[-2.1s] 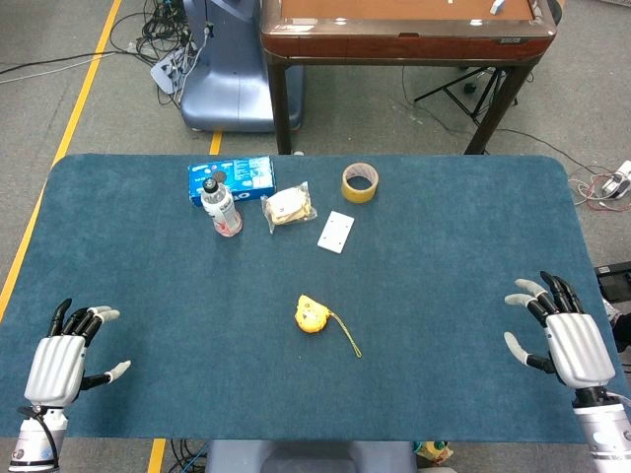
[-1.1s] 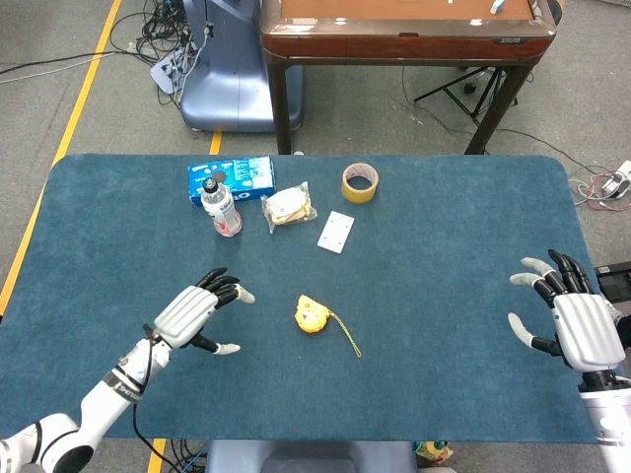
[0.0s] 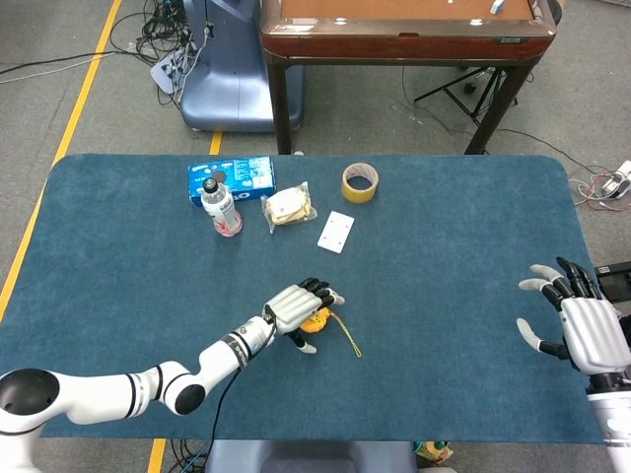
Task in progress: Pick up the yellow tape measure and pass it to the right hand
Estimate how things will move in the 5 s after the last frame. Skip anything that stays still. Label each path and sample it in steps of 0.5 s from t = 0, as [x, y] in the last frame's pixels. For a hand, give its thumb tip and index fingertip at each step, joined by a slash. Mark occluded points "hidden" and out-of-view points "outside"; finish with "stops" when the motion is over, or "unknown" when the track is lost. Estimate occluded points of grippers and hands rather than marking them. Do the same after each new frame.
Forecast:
yellow tape measure: [312, 314] [312, 314] [304, 316] [304, 316] [305, 319] [309, 323] [309, 323] hidden [297, 330] [288, 338] [288, 338]
left robot hand: [315, 351]/[344, 302] [294, 339]/[317, 296] [257, 351]/[272, 317] [265, 341]/[286, 296] [271, 351]/[290, 313] [288, 361]/[310, 322] [316, 368]/[343, 325] [318, 365]/[345, 325] [284, 351]/[308, 312] [264, 358]/[284, 318] [280, 364]/[304, 306]
right robot hand: [519, 319]/[520, 285] [515, 320]/[516, 287] [507, 322]/[507, 288] [510, 324]/[511, 290] [515, 325]/[516, 291] [516, 327]/[517, 292] [520, 327]/[521, 293] [524, 328]/[526, 293] [517, 327]/[518, 293] stops

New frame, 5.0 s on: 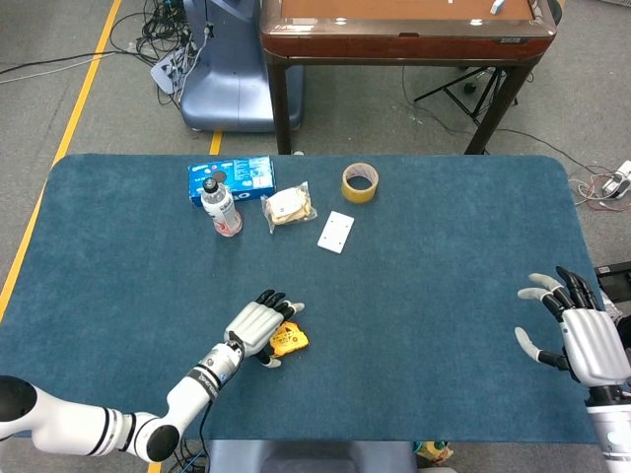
yellow tape measure: [288, 338] [287, 335] [285, 331] [285, 332] [286, 323] [287, 308] [290, 297] [294, 296] [292, 296] [288, 295] [284, 293]
left robot hand: [280, 364]/[304, 306] [284, 357]/[304, 302] [279, 348]/[294, 302] [279, 348]/[290, 310] [282, 339]/[287, 304] [285, 326]/[286, 290] [288, 316]/[286, 279] [293, 316]/[289, 277] [292, 315]/[288, 276] [288, 315]/[285, 276] [284, 313]/[280, 275]
right robot hand: [517, 328]/[518, 294] [521, 329]/[523, 294] [521, 328]/[523, 293] [521, 328]/[522, 293] [497, 321]/[497, 286] [432, 317]/[428, 275] [359, 317]/[350, 264] [322, 316]/[314, 260] [310, 312]/[302, 258] [309, 307]/[302, 254] [314, 298]/[304, 250]

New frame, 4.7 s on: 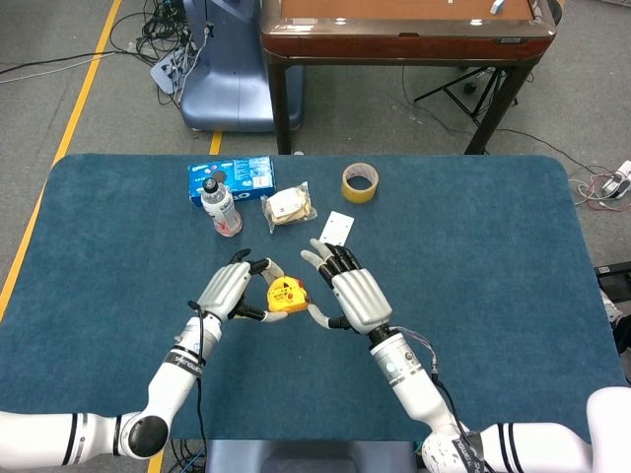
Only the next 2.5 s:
yellow tape measure: [287, 295] [282, 293] [281, 293] [278, 292] [267, 291] [253, 291]
left robot hand: [287, 314]/[283, 276] [282, 312]/[278, 274] [281, 312]/[277, 274] [278, 311]/[274, 273] [266, 309]/[262, 272] [252, 308]/[248, 272]
right robot hand: [309, 305]/[302, 253] [317, 293]/[306, 248] [319, 289]/[311, 269] [323, 284]/[318, 279] [344, 271]/[339, 265] [370, 257]/[363, 250]

